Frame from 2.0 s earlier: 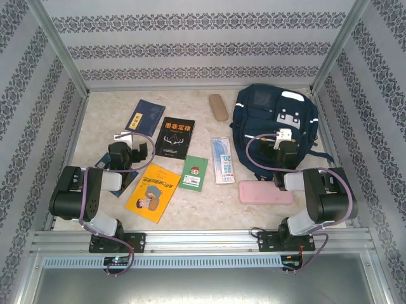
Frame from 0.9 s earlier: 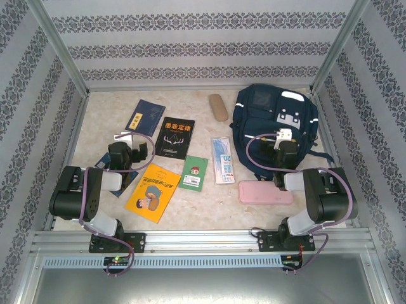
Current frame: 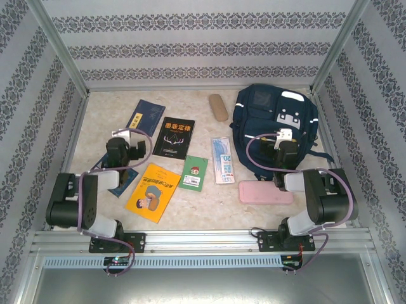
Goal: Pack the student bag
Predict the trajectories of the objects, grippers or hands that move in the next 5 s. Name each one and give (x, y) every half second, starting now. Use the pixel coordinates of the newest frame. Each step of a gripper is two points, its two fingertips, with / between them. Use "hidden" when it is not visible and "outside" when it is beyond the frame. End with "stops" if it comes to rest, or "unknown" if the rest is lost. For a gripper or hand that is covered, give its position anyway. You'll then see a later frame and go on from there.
navy backpack: (274, 129) (274, 129) (271, 128) (255, 126) (247, 125) (248, 125) (247, 124) (240, 123) (236, 122) stops
black book with antlers: (174, 138) (174, 138) (174, 138) (165, 136) (161, 135) stops
blue and white stationery pack: (223, 160) (223, 160) (222, 160) (204, 154) (195, 151) (195, 151) (195, 151) (193, 150) stops
tan glasses case: (218, 108) (218, 108) (218, 108) (212, 102) (209, 99) (209, 99) (209, 98) (208, 95) stops
robot's left gripper: (118, 142)/(139, 142) (107, 117)/(129, 109) (126, 131)/(146, 122) (132, 130)/(153, 122) (159, 136)/(180, 131) (201, 147)/(218, 143) (208, 149)/(217, 147) (189, 137)/(198, 136) (190, 139)/(202, 138) (212, 154)/(223, 155) (216, 163)/(223, 165)
robot's right gripper: (266, 138)/(288, 140) (289, 112)/(310, 123) (256, 148)/(275, 158) (206, 142)/(225, 147) (196, 133)/(216, 137) (244, 135)/(265, 140) (233, 148)/(254, 151) (211, 147)/(231, 150) (241, 142)/(261, 150) (256, 151)/(269, 157) (256, 147)/(266, 155)

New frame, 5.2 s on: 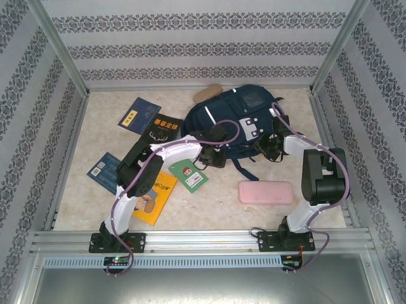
navy backpack: (234, 122) (237, 118) (235, 117) (235, 117) (235, 117) (234, 117) (232, 118) (231, 119) (231, 119) (241, 121) (248, 124)
robot's left gripper: (213, 163)/(220, 164) (208, 148)/(215, 149) (226, 157)/(234, 158) (234, 158)/(242, 157) (238, 153)/(245, 152) (237, 152)/(238, 152) (211, 155)/(211, 155) (200, 152)/(200, 152) (194, 148)/(194, 148) (212, 158)/(213, 158) (231, 166)/(232, 166)
robot's right gripper: (256, 148)/(261, 152) (252, 144)/(253, 145) (251, 144)/(252, 144) (250, 143)/(251, 144) (250, 144)/(250, 145) (249, 144)/(250, 145) (250, 145)/(250, 146) (252, 146)/(252, 147) (254, 145)/(255, 146) (269, 133)/(276, 142) (258, 149)/(267, 159)

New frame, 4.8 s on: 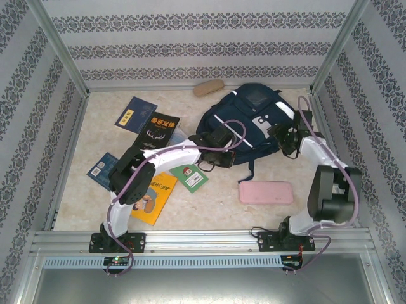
navy backpack: (247, 123) (248, 124) (251, 123) (255, 121) (250, 124) (244, 128) (240, 130) (244, 127) stops
tan glasses case: (209, 88) (209, 88) (209, 88) (209, 88) (203, 89) (197, 89) (193, 90) stops
robot's left gripper: (230, 163)/(230, 163) (231, 168)/(231, 168) (224, 162)/(224, 162) (206, 141)/(206, 141) (221, 163)/(221, 163) (243, 172)/(243, 172) (243, 173)/(243, 173) (217, 158)/(217, 158) (207, 141)/(208, 141) (207, 144)/(208, 144) (210, 144)/(211, 144)
robot's right gripper: (271, 134)/(279, 145) (244, 157)/(251, 166) (248, 157)/(248, 157) (258, 152)/(258, 152) (272, 145)/(273, 146) (277, 147)/(285, 157) (258, 167)/(260, 169) (278, 159)/(278, 160) (284, 153)/(285, 153) (284, 151)/(285, 152) (286, 149)/(286, 150)

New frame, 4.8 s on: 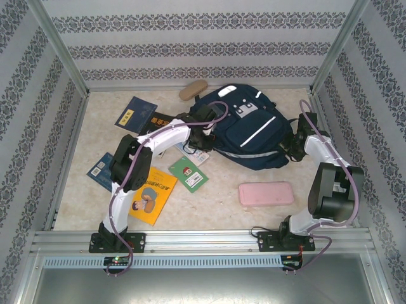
navy backpack: (244, 125) (252, 126) (249, 129) (249, 128) (249, 128) (251, 127) (253, 126) (255, 124) stops
black book with antlers: (156, 134) (156, 134) (156, 134) (156, 134) (156, 134) (159, 134) (163, 136) (168, 137) (171, 136) (173, 133) (173, 132)
blue and white stationery pack: (188, 146) (188, 146) (188, 146) (188, 146) (188, 146) (190, 146) (194, 145) (198, 144) stops
robot's left gripper: (207, 149)/(208, 149) (213, 136)/(214, 136) (203, 120)/(212, 122) (176, 117)/(192, 118) (141, 138)/(155, 136) (151, 142)/(162, 139) (168, 148)/(180, 143) (149, 152)/(160, 146) (153, 156)/(164, 150) (160, 150)/(167, 143) (165, 140)/(171, 135)
robot's right gripper: (285, 150)/(285, 150) (274, 158)/(275, 158) (229, 163)/(233, 165) (219, 147)/(230, 148) (210, 139)/(222, 138) (229, 127)/(240, 129) (208, 123)/(217, 125) (185, 147)/(193, 147) (181, 148)/(189, 148) (183, 144)/(191, 145) (180, 146)/(188, 147)

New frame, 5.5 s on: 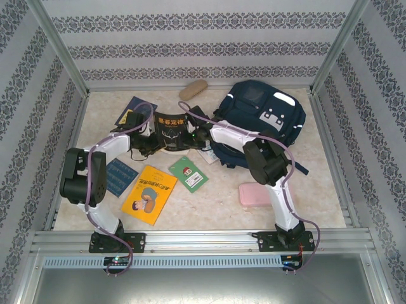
navy backpack: (256, 123) (256, 123) (257, 123) (261, 120) (261, 120) (260, 120) (256, 123) (248, 124) (241, 125) (240, 124) (238, 122)
black book with antlers: (172, 132) (169, 124) (167, 115) (165, 109) (173, 112) (180, 115) (180, 115) (178, 115) (176, 115) (173, 115) (177, 115)
blue and white stationery pack: (200, 143) (200, 143) (200, 143) (200, 143) (200, 143) (200, 143) (199, 144) (179, 144) (163, 144) stops
robot's left gripper: (163, 148)/(165, 147) (154, 126)/(156, 125) (157, 126)/(160, 125) (159, 127)/(161, 126) (166, 131)/(167, 130) (174, 132)/(176, 131) (174, 132)/(176, 131) (172, 130)/(174, 129) (171, 133)/(173, 132) (168, 135)/(170, 134) (171, 133)/(172, 131)
robot's right gripper: (179, 145)/(188, 146) (211, 120)/(223, 119) (233, 136)/(244, 132) (238, 137)/(240, 136) (232, 117)/(233, 117) (241, 121)/(246, 120) (234, 153)/(238, 151) (197, 141)/(205, 140) (206, 140)/(214, 136) (212, 138)/(212, 138) (226, 110)/(227, 110)

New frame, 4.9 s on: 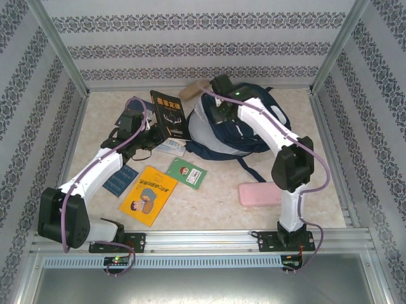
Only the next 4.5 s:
black book with antlers: (171, 117) (200, 109) (213, 105) hidden hidden hidden hidden hidden hidden hidden
robot's left gripper: (168, 135)/(170, 134) (197, 126)/(198, 125) (217, 118)/(219, 116) (235, 131)/(236, 130) (240, 126)/(241, 125) (234, 140)/(235, 138) (229, 139)/(231, 138) (237, 133)/(239, 133) (215, 137)/(230, 133) (160, 128)/(179, 121)
robot's right gripper: (222, 116)/(223, 116) (230, 104)/(231, 104) (233, 100)/(233, 100) (234, 96)/(234, 96) (234, 95)/(234, 95) (234, 95)/(234, 96) (234, 96)/(234, 96) (233, 97)/(234, 97) (232, 101)/(232, 101) (219, 109)/(226, 111)

